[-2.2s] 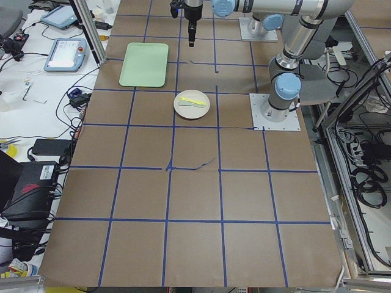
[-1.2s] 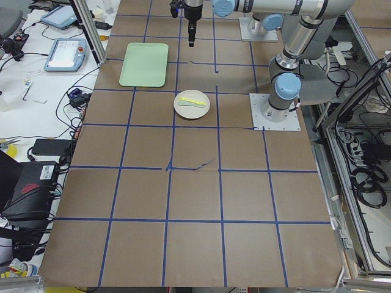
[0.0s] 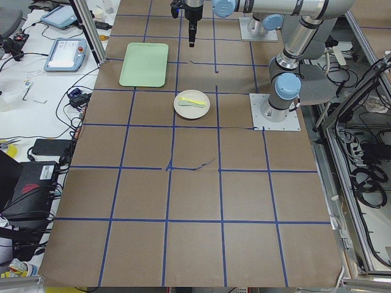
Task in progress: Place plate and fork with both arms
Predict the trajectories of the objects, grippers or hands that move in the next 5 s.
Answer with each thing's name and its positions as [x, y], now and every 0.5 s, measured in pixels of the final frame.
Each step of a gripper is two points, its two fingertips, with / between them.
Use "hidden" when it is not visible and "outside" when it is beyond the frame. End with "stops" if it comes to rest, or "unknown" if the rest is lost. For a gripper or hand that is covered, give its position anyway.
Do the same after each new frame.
cream round plate: [192, 104] [192, 104] [192, 104] [194, 104] [195, 104] [190, 98] [179, 88] [162, 75] [143, 61] [139, 62] [139, 63]
yellow plastic fork: [192, 101] [192, 101] [193, 101] [195, 102] [197, 104] [192, 98] [180, 87] hidden hidden [139, 62] [139, 62]
pale green spoon: [191, 104] [191, 104] [191, 104] [194, 106] [196, 107] [191, 102] [180, 91] hidden hidden hidden hidden
robot's left gripper: [192, 48]/[192, 36] [190, 60]/[190, 47] [193, 101]/[193, 88] [199, 117]/[199, 107] [198, 122]/[198, 117] [196, 120]/[195, 119] [184, 106]/[184, 105] [162, 85]/[162, 84] [147, 74]/[147, 73] [144, 74]/[144, 73] [147, 72]/[147, 72]

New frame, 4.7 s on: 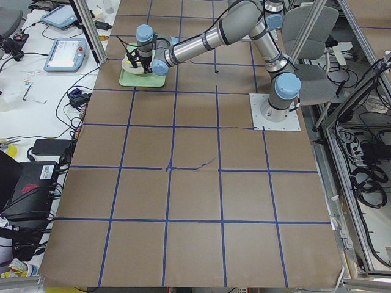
robot's left gripper: [146, 73]/[145, 73] [148, 73]/[148, 72] [148, 80]/[143, 71] [153, 74]/[148, 60] [174, 56]/[173, 43] [188, 54]/[188, 42] stops
robot's right gripper: outside outside outside outside outside [181, 3]/outside [156, 25]/[157, 16] [143, 52]/[148, 43] [144, 61]/[148, 53] [144, 62]/[148, 56] [145, 63]/[148, 59]

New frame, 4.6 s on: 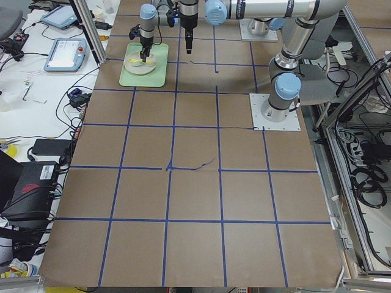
yellow plastic fork: [141, 61] [141, 61] [141, 61] [142, 60] [143, 59] [144, 57] [143, 56] [142, 52] [141, 47] [144, 45] [147, 45]
robot's right gripper: [144, 63]/[148, 56] [145, 63]/[148, 59] [146, 64]/[148, 60] [147, 64]/[148, 61] [147, 64]/[149, 61] [148, 63]/[149, 61] [148, 59]/[148, 58] [148, 58]/[149, 57] [146, 51]/[147, 50] [148, 42]/[149, 41] [153, 49]/[153, 48]

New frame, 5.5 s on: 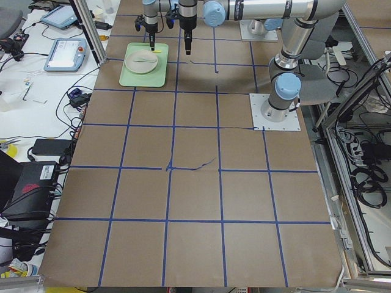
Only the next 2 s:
robot's right gripper: [153, 50]/[153, 47] [156, 30]/[156, 22] outside outside outside

